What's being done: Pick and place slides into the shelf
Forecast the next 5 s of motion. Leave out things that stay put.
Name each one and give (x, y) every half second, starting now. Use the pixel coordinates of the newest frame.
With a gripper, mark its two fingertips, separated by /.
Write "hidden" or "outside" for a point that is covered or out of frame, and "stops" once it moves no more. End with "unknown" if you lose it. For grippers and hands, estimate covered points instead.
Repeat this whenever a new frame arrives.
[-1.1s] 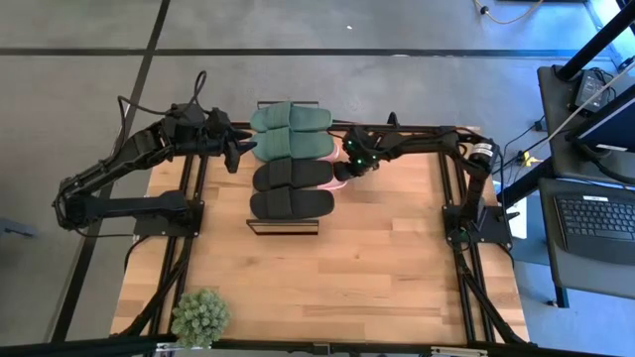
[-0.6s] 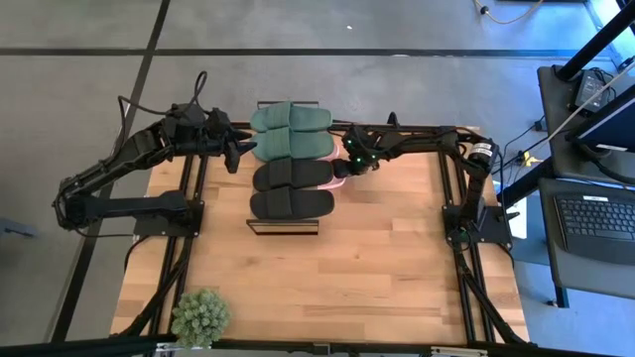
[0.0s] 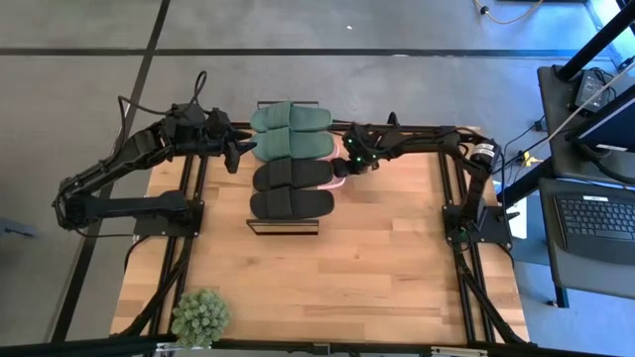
robot's left gripper: (251, 137)/(256, 144) (251, 137)/(256, 144) (251, 137)/(256, 144) (251, 137)/(256, 144) (251, 137)/(256, 144) (251, 137)/(256, 144) (251, 137)/(256, 144) (252, 135)/(257, 142) (256, 134)/(259, 143) (242, 146)/(244, 154) (239, 149)/(241, 158)
robot's right gripper: (339, 176)/(346, 174) (352, 171)/(360, 168) (352, 167)/(359, 164) (351, 168)/(359, 165) (345, 172)/(353, 169) (341, 170)/(349, 169) (341, 169)/(348, 167) (360, 153)/(366, 147) (377, 155)/(378, 147) (391, 156)/(392, 148) (394, 160)/(395, 151)

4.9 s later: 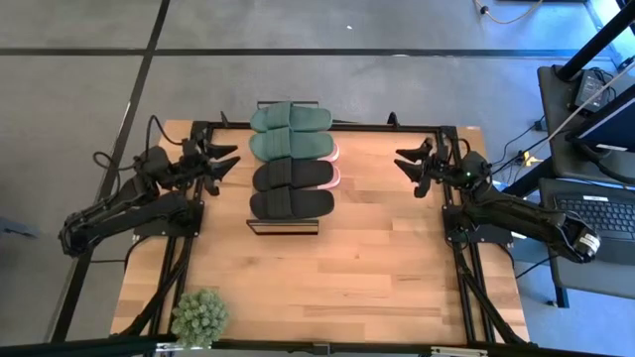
robot's left gripper: (238, 148)/(241, 157) (241, 157)/(243, 165) (240, 161)/(243, 168) (245, 164)/(248, 171) stops
robot's right gripper: (394, 160)/(396, 152) (394, 174)/(393, 166) (398, 177)/(396, 168) (403, 182)/(400, 173) (409, 186)/(407, 176) (411, 156)/(415, 151) stops

